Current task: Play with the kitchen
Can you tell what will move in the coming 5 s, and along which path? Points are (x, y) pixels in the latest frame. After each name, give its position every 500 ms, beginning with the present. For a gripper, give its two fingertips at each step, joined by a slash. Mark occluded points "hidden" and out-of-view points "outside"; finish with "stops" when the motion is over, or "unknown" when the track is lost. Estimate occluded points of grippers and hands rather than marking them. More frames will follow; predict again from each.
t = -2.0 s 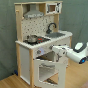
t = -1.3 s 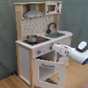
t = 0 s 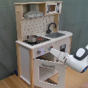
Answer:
white oven door with window: (49, 75) (49, 75) (49, 75) (49, 75) (49, 75) (49, 75) (49, 75) (49, 75) (49, 75) (50, 74) (48, 71)
gripper: (49, 49)/(52, 50) (49, 52)/(52, 54) (51, 56)/(52, 59) (52, 61)/(53, 65) (53, 65)/(53, 70) (53, 69)/(53, 75) (53, 73)/(54, 80) (54, 76)/(55, 83) (55, 73)/(56, 80) (56, 70)/(58, 76) (54, 65)/(56, 71)

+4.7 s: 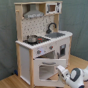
white oven door with window: (50, 73) (48, 70) (46, 68) (44, 68) stops
gripper: (56, 68)/(58, 74) (53, 63)/(55, 69) (51, 57)/(53, 63) (52, 57)/(54, 63) (52, 56)/(55, 62) (52, 55)/(54, 61) (50, 54)/(53, 59) (48, 52)/(51, 56) (45, 51)/(49, 54) (42, 53)/(46, 54) (39, 53)/(43, 55)

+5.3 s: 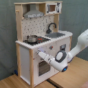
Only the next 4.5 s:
gripper: (38, 52)/(42, 54) (37, 51)/(41, 54) (39, 52)/(39, 52) (39, 52)/(39, 52) (39, 52)/(39, 52) (39, 52)/(39, 52) (39, 52)/(39, 52) (39, 52)/(39, 52) (39, 52)/(39, 52) (36, 54)/(41, 51)

